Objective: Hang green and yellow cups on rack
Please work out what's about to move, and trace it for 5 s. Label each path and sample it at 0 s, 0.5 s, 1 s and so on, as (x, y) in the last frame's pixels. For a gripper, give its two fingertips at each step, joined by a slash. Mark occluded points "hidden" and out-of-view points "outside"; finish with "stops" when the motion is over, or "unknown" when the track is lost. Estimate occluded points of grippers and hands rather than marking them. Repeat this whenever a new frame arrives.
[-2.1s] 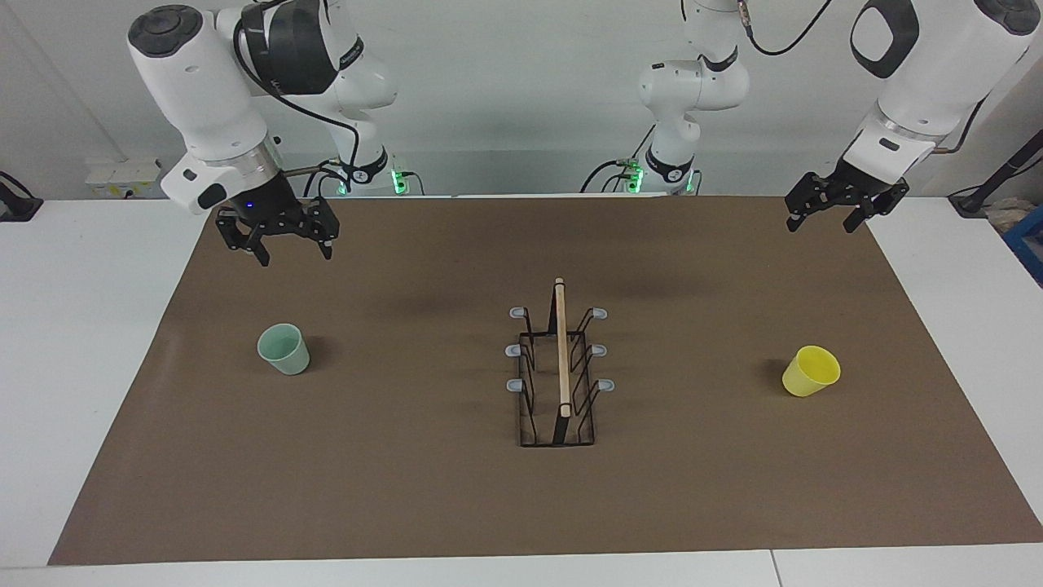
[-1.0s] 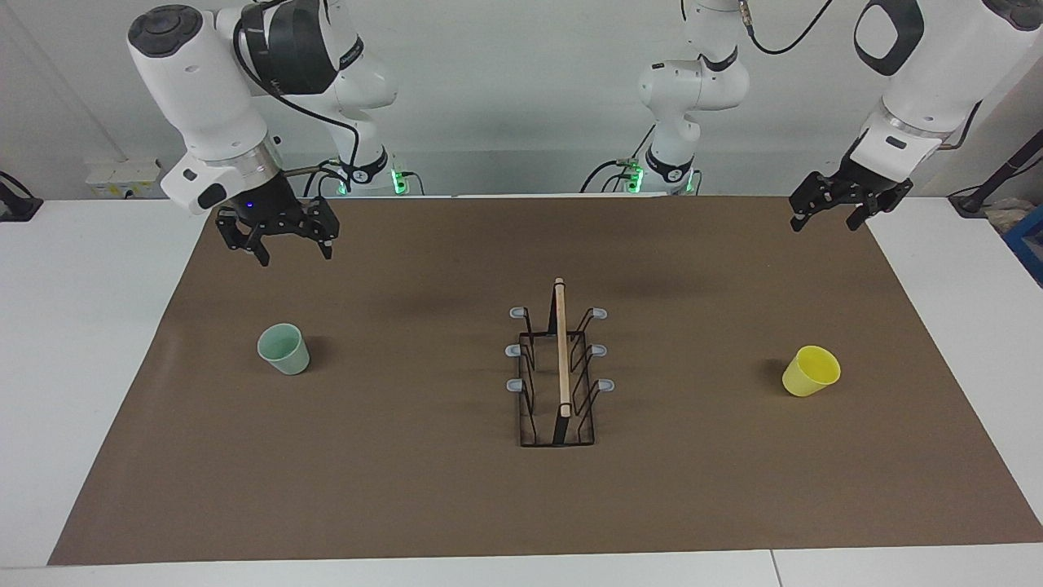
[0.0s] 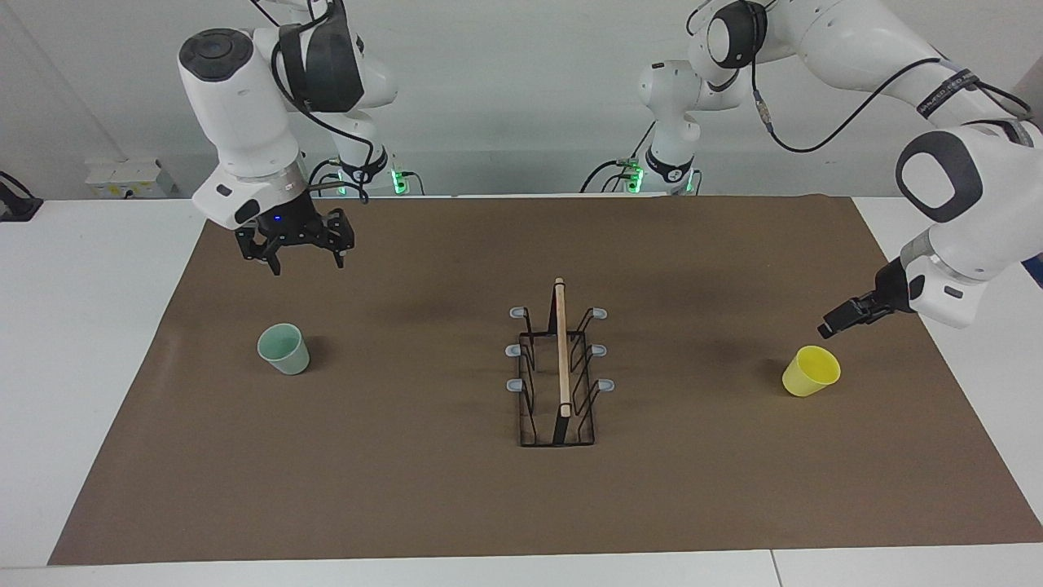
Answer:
yellow cup: (810, 370) (810, 370) (810, 370) (810, 370) (810, 370) (810, 370) (807, 373) (805, 380) (824, 367) (832, 343) (812, 320)
robot's left gripper: (826, 330)/(866, 317) (833, 381)/(854, 352) (845, 416)/(839, 374) (857, 405)/(836, 363) (837, 396)/(806, 357) (828, 399)/(792, 364) (818, 406)/(781, 371) (808, 409)/(781, 383) (838, 402)/(810, 376) (850, 378)/(831, 351) (824, 352)/(817, 326)
robot's right gripper: (279, 269)/(337, 263) (278, 306)/(333, 294) (275, 320)/(316, 292) (299, 342)/(320, 306) (317, 376)/(329, 339) (307, 375)/(322, 340) (305, 376)/(313, 340) (297, 377)/(297, 339) (275, 379)/(275, 341) (272, 377)/(281, 342) (276, 373)/(286, 340)

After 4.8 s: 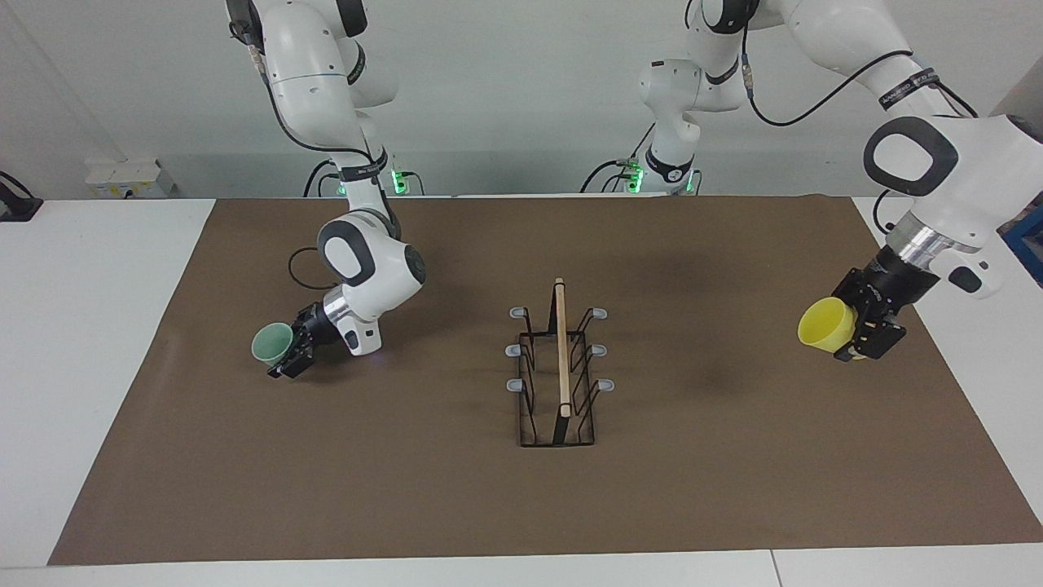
green cup: (275, 346) (277, 342) (282, 334) (307, 328) (352, 320) (391, 304) (404, 292) (406, 278) (419, 263) (470, 257) (509, 263)
yellow cup: (828, 324) (784, 312) (723, 300) (670, 293) (649, 298) (633, 306) (612, 300) (595, 312) (591, 326) stops
robot's left gripper: (842, 359)/(829, 332) (793, 339)/(795, 312) (724, 332)/(733, 307) (666, 315)/(682, 294) (646, 322)/(666, 304) (631, 330)/(650, 314) (609, 323)/(628, 309) (597, 320)/(617, 306) (583, 318)/(613, 301) (605, 329)/(641, 311) (635, 335)/(675, 316)
robot's right gripper: (272, 374)/(283, 341) (274, 366)/(281, 342) (274, 357)/(286, 334) (293, 346)/(311, 325) (341, 339)/(365, 318) (376, 320)/(405, 297) (404, 315)/(429, 285) (399, 308)/(420, 272) (417, 282)/(434, 244) (473, 284)/(490, 249) (515, 282)/(533, 251)

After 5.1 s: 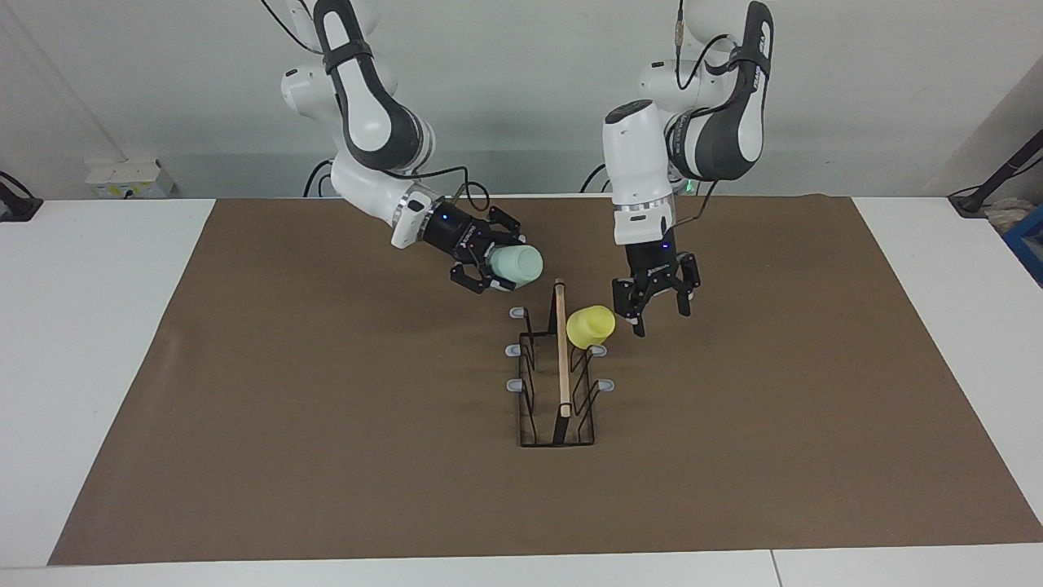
green cup: (515, 264) (521, 285) (530, 300) (535, 304) (530, 305) (519, 312) (515, 319) stops
robot's left gripper: (644, 335)/(685, 316) (686, 328)/(731, 312) (722, 315)/(771, 305) (762, 272)/(816, 272) (785, 246)/(841, 250) (803, 240)/(857, 243) (805, 235)/(859, 238) (803, 236)/(856, 240) stops
robot's right gripper: (516, 287)/(534, 256) (521, 309)/(539, 279) (534, 322)/(554, 292) (534, 331)/(554, 302) (530, 322)/(548, 293) (514, 321)/(531, 293) (510, 335)/(530, 301) (510, 329)/(537, 291) (511, 314)/(537, 276) (458, 327)/(475, 291) (407, 327)/(415, 289)

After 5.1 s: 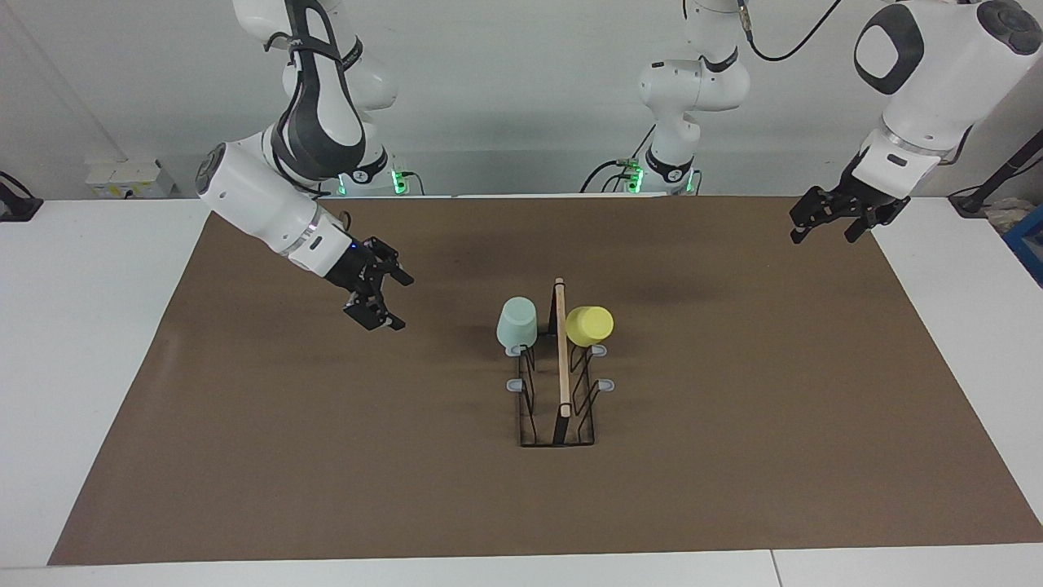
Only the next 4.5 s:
robot's right gripper: (401, 325)/(409, 285) (372, 314)/(391, 272) (350, 288)/(383, 251) (331, 256)/(373, 226) (310, 270)/(358, 244) (317, 260)/(369, 247) (312, 251)/(364, 249) (321, 251)/(374, 249) (307, 253)/(359, 252) (306, 254)/(358, 254)

